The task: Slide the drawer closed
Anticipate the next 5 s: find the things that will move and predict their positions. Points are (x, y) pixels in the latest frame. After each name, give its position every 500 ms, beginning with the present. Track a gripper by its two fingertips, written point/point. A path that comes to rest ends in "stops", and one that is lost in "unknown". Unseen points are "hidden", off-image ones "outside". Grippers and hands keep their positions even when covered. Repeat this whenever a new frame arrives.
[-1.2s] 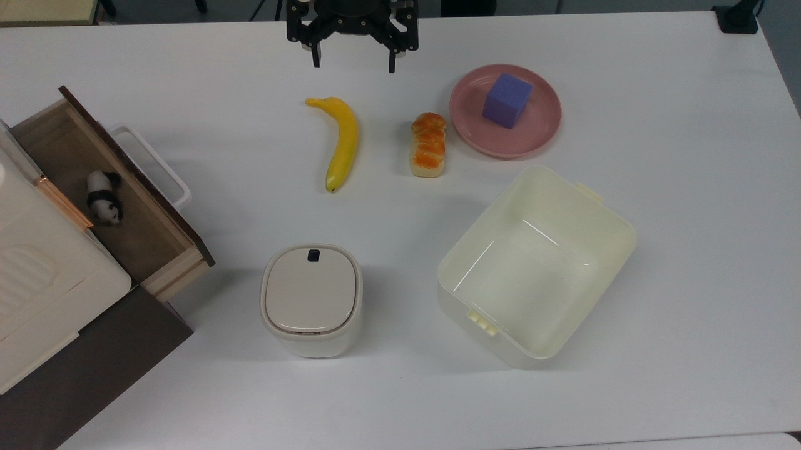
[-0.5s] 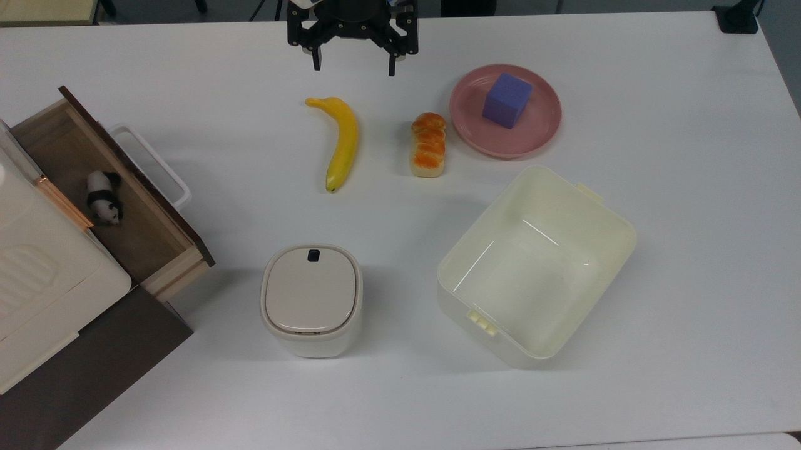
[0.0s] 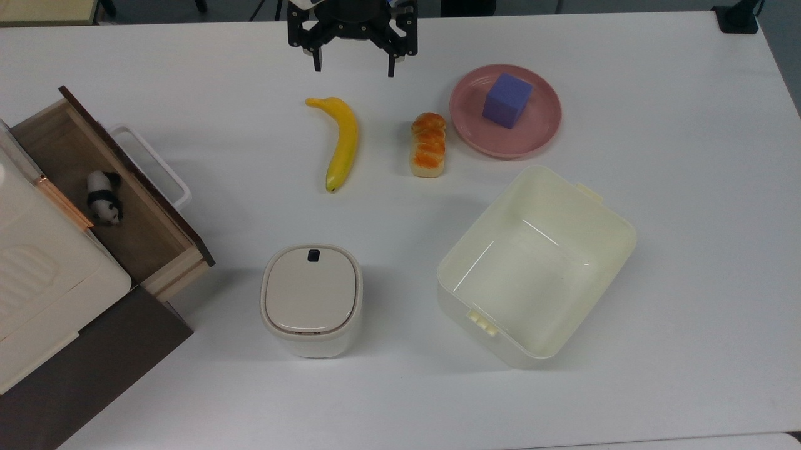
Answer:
gripper: (321, 65)/(389, 70) (342, 74)/(369, 75) (355, 78)/(356, 78) (303, 98)/(304, 98) (236, 128)/(236, 128) (190, 128)/(191, 128) (177, 132)/(177, 132) (157, 149)/(157, 150) (155, 150)/(156, 150) (161, 136)/(161, 137) (196, 163)/(196, 164)

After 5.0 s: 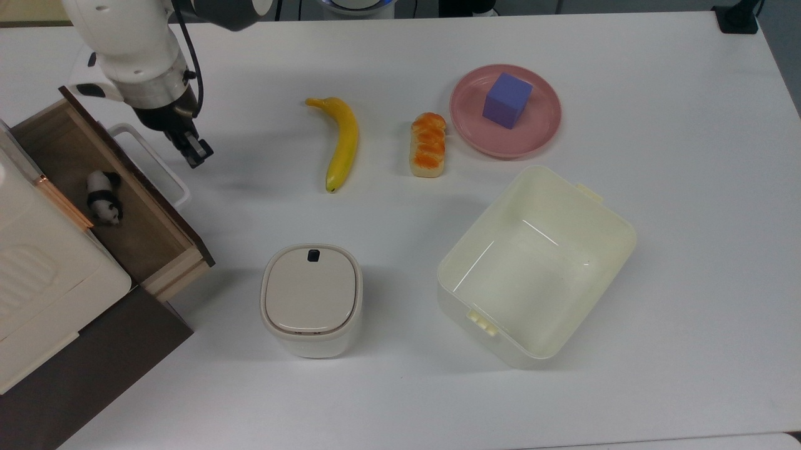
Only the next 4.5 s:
wooden drawer with white handle: (105, 195) (90, 204) (50, 231) stops
gripper: (196, 162)/(196, 163) (162, 181)/(163, 182) (110, 195)/(110, 196) (110, 196)/(111, 196) (180, 223)/(180, 223) (287, 197)/(288, 197) (313, 127)/(328, 130) (318, 92)/(360, 99) (303, 80)/(371, 91) (303, 72)/(370, 83)

